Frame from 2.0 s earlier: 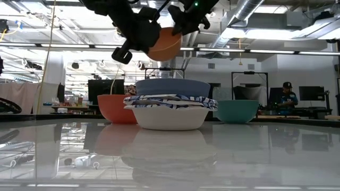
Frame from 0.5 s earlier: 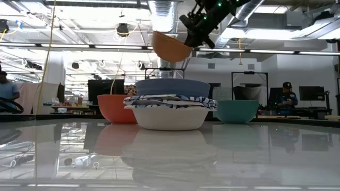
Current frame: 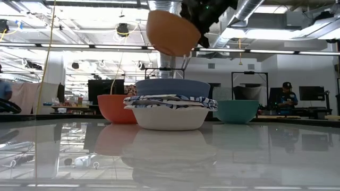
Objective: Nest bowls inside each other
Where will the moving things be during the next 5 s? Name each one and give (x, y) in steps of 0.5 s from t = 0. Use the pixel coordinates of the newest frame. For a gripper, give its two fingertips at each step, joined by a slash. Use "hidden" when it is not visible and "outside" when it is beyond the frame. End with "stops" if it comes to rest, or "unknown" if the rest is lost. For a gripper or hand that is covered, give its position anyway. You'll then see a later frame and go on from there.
orange bowl: (173, 33) (176, 31) (178, 53) (177, 71) (176, 88) stops
robot's left gripper: outside outside outside outside (111, 4)/outside (117, 23)/(120, 15) (122, 32)/(125, 25) (121, 32)/(124, 26) (120, 33)/(124, 26) (114, 48)/(117, 45) (117, 76)/(113, 76)
robot's right gripper: (177, 45)/(177, 45) (176, 48)/(176, 48) (181, 71)/(181, 71) (177, 85)/(178, 85) (178, 84)/(180, 88) (174, 64)/(179, 71) (172, 65)/(174, 70) (175, 82)/(177, 86) (173, 67)/(174, 72) (170, 64)/(170, 66) (172, 64)/(172, 67)

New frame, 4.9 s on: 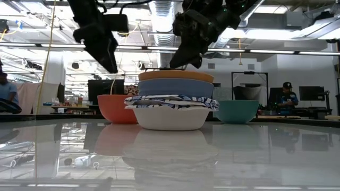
red bowl: (121, 109) (121, 109) (121, 109) (126, 79) (133, 42) (142, 34) (152, 33) (161, 32) (164, 31) (166, 31) (168, 31)
robot's left gripper: (116, 71)/(114, 71) (121, 90)/(115, 92) (114, 108)/(112, 109) (116, 91)/(116, 91) (123, 52)/(123, 52) (135, 49)/(135, 49) (148, 48)/(148, 48) (148, 48)/(148, 48) (149, 48)/(149, 48) (165, 34)/(163, 40) (160, 5)/(162, 15)
robot's right gripper: (171, 63)/(171, 66) (175, 67)/(175, 69) (176, 68)/(177, 70) (179, 64)/(180, 67) (184, 44)/(186, 46) (180, 6)/(182, 8) (176, 8)/(180, 10) (170, 13)/(178, 17) (172, 24)/(176, 25) (178, 33)/(178, 33) (179, 32)/(180, 32)

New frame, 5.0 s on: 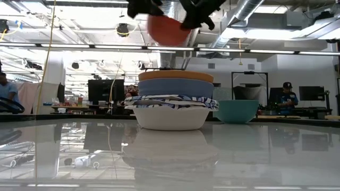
red bowl: (168, 31) (180, 30) (175, 23) (176, 57) (177, 83) (177, 84) (177, 84) (177, 84) (177, 82) stops
robot's left gripper: (160, 5)/(162, 15) outside outside outside outside outside outside (109, 1)/outside (108, 2)/outside (108, 3)/outside (111, 21)/(115, 10)
robot's right gripper: (179, 32)/(180, 32) (185, 40)/(185, 40) (177, 41)/(177, 41) (177, 74)/(177, 74) (179, 75)/(180, 77) (175, 52)/(177, 58) (173, 62)/(173, 63) (174, 66)/(174, 67) (176, 66)/(176, 67) (184, 77)/(184, 77) (215, 89)/(219, 89)

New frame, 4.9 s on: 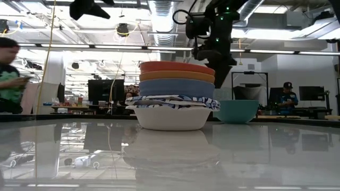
teal bowl: (236, 111) (236, 111) (241, 111) (209, 81) (189, 59) (177, 42) (176, 44) (176, 45) (176, 47) (177, 51) (178, 53)
robot's left gripper: (110, 17)/(114, 5) (115, 26)/(118, 16) (115, 27)/(118, 16) (115, 27)/(118, 17) stops
robot's right gripper: (215, 88)/(217, 88) (225, 102)/(232, 100) (230, 106)/(231, 106) (210, 81)/(210, 81) (201, 40)/(201, 40) (210, 44)/(209, 44) (218, 45)/(217, 45) (216, 47)/(211, 47) (208, 44)/(203, 44) (211, 44)/(199, 46) (212, 28)/(204, 30)

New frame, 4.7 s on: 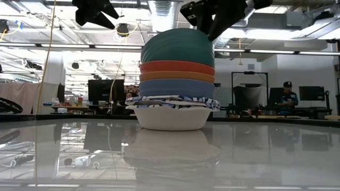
teal bowl: (177, 53) (178, 54) (178, 55) (178, 59) (178, 64) (177, 68) (177, 71) stops
robot's right gripper: (210, 39)/(198, 42) (207, 28)/(206, 29) (202, 41)/(202, 41) (192, 26)/(192, 26) (194, 30)/(194, 30) (197, 42)/(196, 42) (266, 21)/(266, 22) outside outside outside outside

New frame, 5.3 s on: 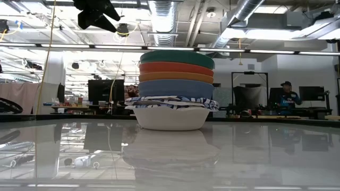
beige bowl: hidden (295, 17) (233, 22) (182, 30) (181, 49) (177, 63) stops
robot's left gripper: (116, 31)/(120, 21) (116, 32)/(120, 23) (113, 38)/(118, 30) (113, 38)/(117, 30) (113, 38)/(118, 30) (113, 39)/(118, 31) (113, 34)/(112, 22) (67, 35)/(57, 15) (14, 29)/outside outside outside
robot's right gripper: outside (310, 34)/(310, 35) (202, 30)/(202, 30) (189, 54)/(189, 55) (188, 61)/(188, 62) (186, 61)/(188, 66) (175, 37)/(177, 44) (178, 29)/(179, 36) (181, 31)/(181, 38) stops

